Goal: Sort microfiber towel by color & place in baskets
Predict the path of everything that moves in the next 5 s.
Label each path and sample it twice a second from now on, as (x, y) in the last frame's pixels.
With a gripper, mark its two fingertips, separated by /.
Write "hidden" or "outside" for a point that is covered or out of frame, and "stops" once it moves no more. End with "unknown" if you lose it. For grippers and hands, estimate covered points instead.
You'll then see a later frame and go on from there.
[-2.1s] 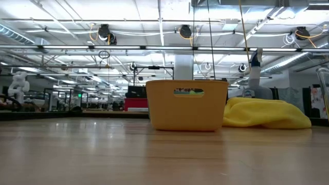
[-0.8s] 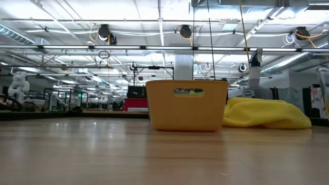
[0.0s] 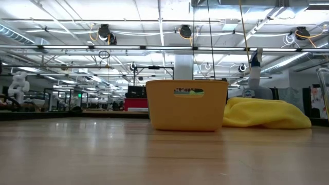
yellow microfiber towel: hidden hidden (148, 1) hidden hidden (181, 3) (187, 28) (179, 64) (187, 82) (196, 92) (196, 92)
robot's left gripper: outside outside outside outside outside outside outside outside outside outside (105, 6)/outside
robot's right gripper: outside outside outside outside outside outside (176, 6)/(176, 6) (179, 61)/(179, 61) (189, 77)/(194, 80) (199, 65)/(214, 78) (203, 62)/(211, 70)

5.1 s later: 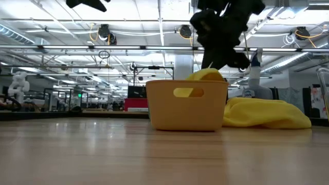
robot's left gripper: (105, 9)/outside (100, 35)/(104, 29) (99, 35)/(103, 27) (98, 28)/(102, 17) (92, 13)/outside (95, 17)/(98, 3) (104, 28)/(109, 13) (110, 22)/(115, 7) (109, 16)/outside (104, 11)/outside (107, 15)/outside
robot's right gripper: (202, 70)/(207, 74) (203, 107)/(203, 107) (199, 68)/(199, 68) (204, 87)/(204, 87) (207, 104)/(207, 104) (204, 67)/(204, 67) (225, 87)/(225, 87) (217, 98)/(217, 98) (233, 79)/(234, 80) (252, 97)/(256, 98) (266, 130)/(270, 128)

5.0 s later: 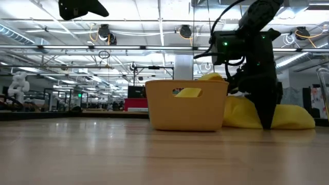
yellow microfiber towel: (265, 115) (263, 99) (205, 27) hidden hidden hidden hidden hidden hidden hidden hidden
robot's left gripper: (106, 15)/outside (110, 14)/outside outside outside outside outside outside outside outside outside outside
robot's right gripper: (266, 129)/(269, 128) (258, 96)/(258, 96) outside outside outside outside outside outside outside outside outside

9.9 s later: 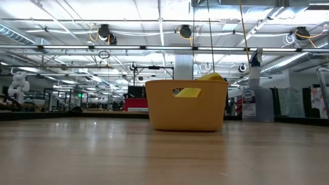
yellow microfiber towel: hidden hidden hidden (200, 3) (176, 46) (175, 80) (182, 92) (181, 90) (178, 86) (180, 90) (183, 97)
robot's right gripper: outside outside outside outside (175, 27)/(176, 28) (172, 72)/(173, 73) (188, 89)/(189, 89) (186, 73)/(199, 83) (169, 15)/(174, 27) (175, 72)/(176, 73) (189, 84)/(189, 85)

